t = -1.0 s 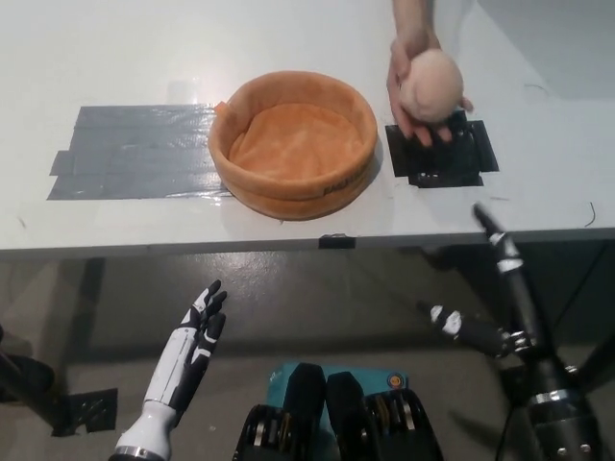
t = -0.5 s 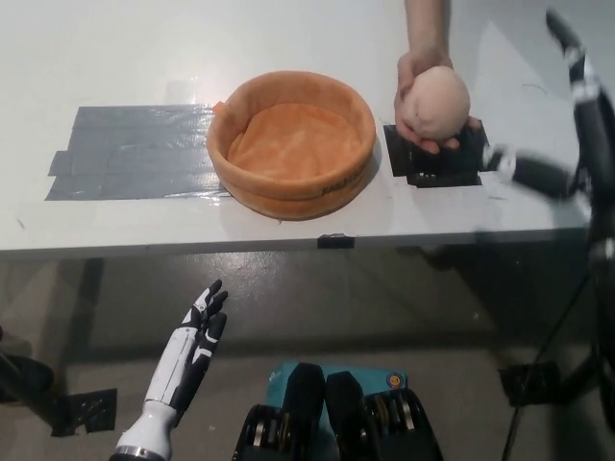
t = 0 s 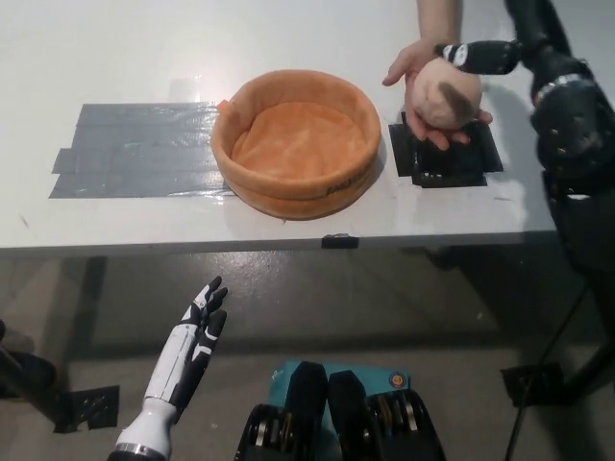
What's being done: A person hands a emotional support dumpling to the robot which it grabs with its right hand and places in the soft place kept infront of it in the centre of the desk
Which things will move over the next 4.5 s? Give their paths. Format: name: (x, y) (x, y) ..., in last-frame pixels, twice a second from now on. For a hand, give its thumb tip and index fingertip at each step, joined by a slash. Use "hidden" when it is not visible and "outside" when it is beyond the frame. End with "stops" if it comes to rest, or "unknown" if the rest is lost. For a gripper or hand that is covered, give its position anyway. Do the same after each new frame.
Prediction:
pale pink plush dumpling: (446, 93) (444, 86) (449, 109) (437, 42) (334, 0) (276, 65) (281, 143) (319, 122) stops
left robot hand: (222, 311)/(219, 277) (222, 303)/(220, 269) (222, 303)/(221, 268) (224, 301)/(221, 266) (223, 296)/(221, 259) (223, 296)/(221, 259) (223, 294)/(221, 257) stops
right robot hand: (435, 50)/(485, 0) (401, 120)/(433, 28) (424, 129)/(444, 79) (409, 65)/(427, 12) (291, 4)/(319, 0) (256, 94)/(267, 6) (232, 87)/(263, 0) (258, 40)/(334, 0) (389, 256)/(457, 129) (407, 328)/(444, 228)
human hand: (384, 84)/(423, 138) (381, 77)/(415, 134) (375, 95)/(397, 166) (379, 40)/(387, 92) outside outside outside outside outside outside

